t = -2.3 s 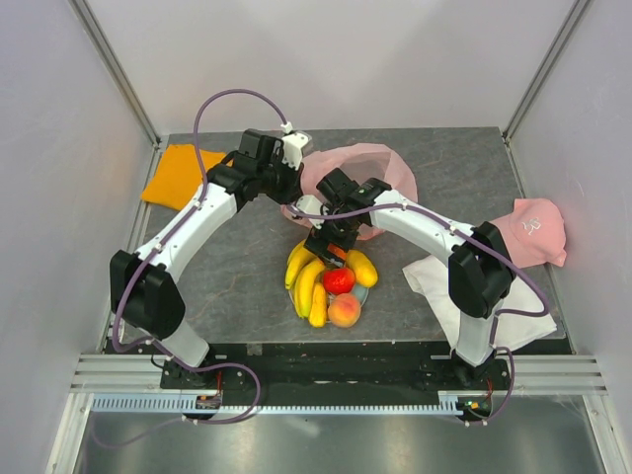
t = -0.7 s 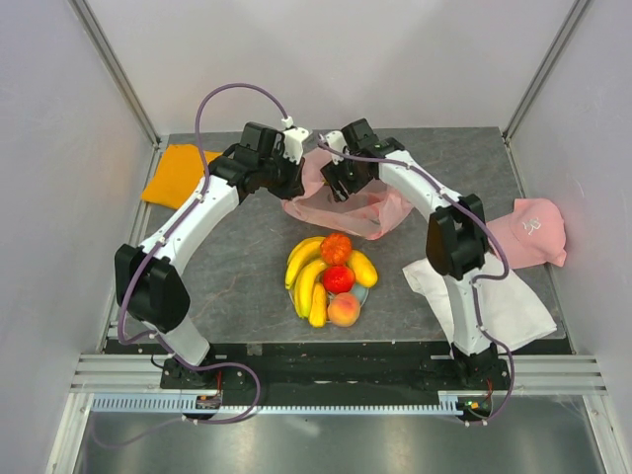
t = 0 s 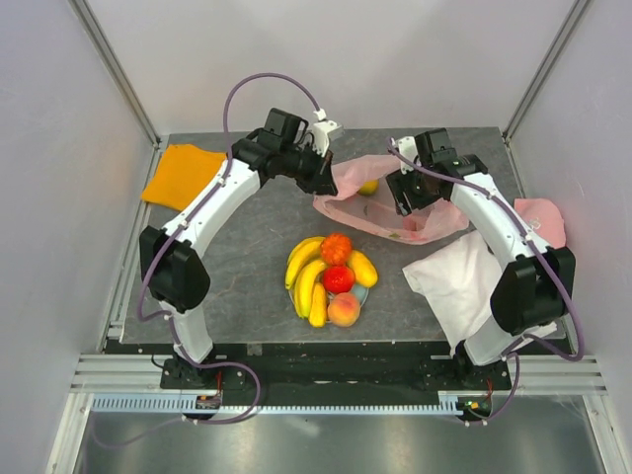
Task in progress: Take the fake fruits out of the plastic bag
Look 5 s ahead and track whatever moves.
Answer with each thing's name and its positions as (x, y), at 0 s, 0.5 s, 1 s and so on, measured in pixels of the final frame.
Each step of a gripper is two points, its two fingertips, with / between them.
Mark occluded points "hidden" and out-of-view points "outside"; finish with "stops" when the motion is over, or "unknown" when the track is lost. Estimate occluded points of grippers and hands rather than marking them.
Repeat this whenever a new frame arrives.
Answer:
pink plastic bag: (390, 199) (383, 213) (370, 202) (369, 202) (367, 202) (367, 202) (367, 203) (368, 203) (351, 193) (343, 204) (345, 200)
green-yellow round fruit: (367, 185) hidden hidden hidden hidden hidden hidden hidden (347, 195) (359, 192) (360, 188)
robot's left gripper: (337, 193)/(337, 193) (341, 208)/(341, 208) (339, 206)/(339, 206) (325, 191)/(334, 198) (282, 150)/(300, 153) (301, 186)/(314, 185) (317, 202)/(323, 193) (321, 191)/(321, 191) (308, 147)/(308, 147) (295, 185)/(302, 186) (296, 182)/(303, 184)
robot's right gripper: (398, 212)/(417, 202) (368, 209)/(390, 202) (353, 197)/(377, 192) (356, 198)/(380, 194) (354, 198)/(377, 195) (347, 200)/(371, 195) (343, 201)/(366, 196) (335, 199)/(358, 194) (336, 197)/(360, 191) (341, 205)/(367, 197) (346, 194)/(372, 183)

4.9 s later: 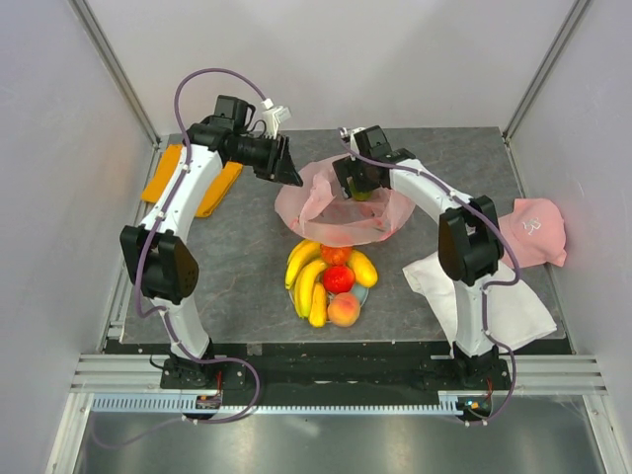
pink plastic bag: (345, 201) (345, 194) (345, 193) (347, 189) (351, 180) (354, 186) (354, 199) (356, 194) (363, 191) stops
green-yellow round fruit: (360, 189) (357, 184) (352, 180) (352, 176) (353, 170) (359, 168) (367, 175) (352, 227) (321, 275) (325, 285) (325, 286)
robot's left gripper: (296, 182)/(302, 183) (297, 186)/(303, 188) (296, 192)/(302, 193) (296, 193)/(302, 194) (297, 197)/(303, 199) (296, 200)/(302, 201) (297, 188)/(303, 191) (292, 180)/(298, 183) (256, 191)/(265, 195) (244, 205)/(253, 208) (244, 205)/(253, 208)
robot's right gripper: (345, 194)/(372, 184) (344, 189)/(369, 178) (356, 184)/(365, 179) (344, 185)/(369, 175) (337, 170)/(355, 163) (352, 183)/(368, 177) (368, 174)/(386, 163) (350, 240)/(358, 218) (323, 291)/(318, 267) (331, 300)/(323, 278) (330, 297)/(323, 275)

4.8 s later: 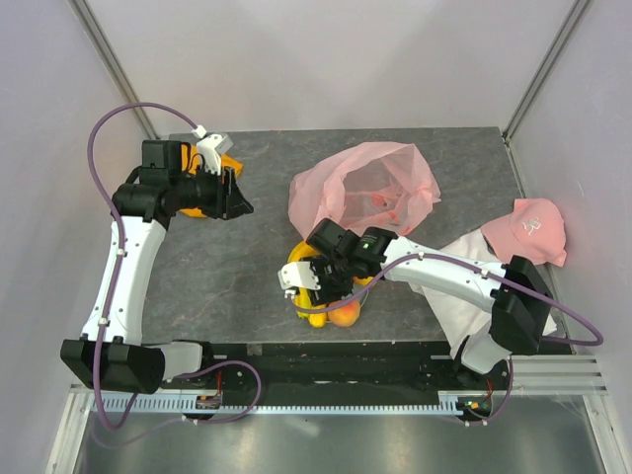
pink plastic bag: (363, 191) (363, 191) (363, 191) (364, 186) (371, 162) (383, 138) (384, 130) (408, 146) (412, 151) (417, 149) (435, 145)
orange pumpkin-like fruit: hidden hidden hidden hidden (345, 227) (374, 188) (370, 189) (369, 190) hidden (372, 190) (378, 189)
robot's left gripper: (243, 205)/(252, 208) (244, 205)/(253, 208) (247, 205)/(256, 208) (248, 205)/(257, 208) (250, 206)/(258, 209) (250, 207)/(258, 209) (253, 211)/(261, 213) (254, 212)/(262, 214) stops
robot's right gripper: (329, 298)/(322, 276) (329, 295)/(323, 274) (334, 297)/(325, 268) (341, 283)/(335, 253) (345, 195)/(354, 170) (355, 192)/(370, 172) (399, 141)/(426, 127) (354, 191)/(376, 170) (332, 211)/(344, 198) (337, 198)/(357, 179) (364, 194)/(386, 176)

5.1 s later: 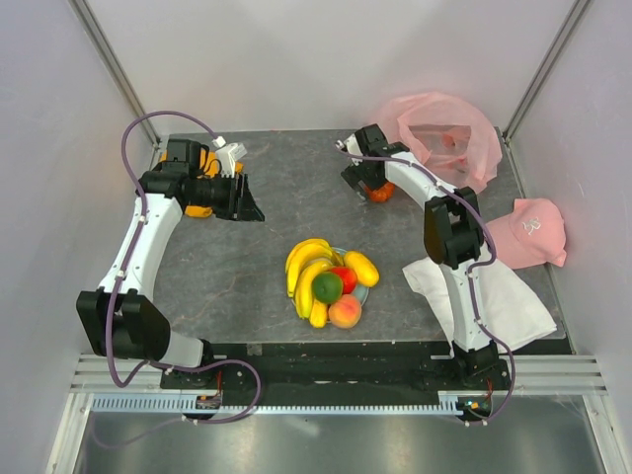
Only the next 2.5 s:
orange pumpkin-like fruit: (379, 189) (374, 193) (355, 216) (330, 243) (324, 251) (324, 253)
robot's right gripper: (366, 197)/(387, 178) (366, 203)/(383, 188) (349, 236)/(359, 219) (319, 255)/(329, 241) (317, 259)/(327, 245) (316, 260)/(328, 244)

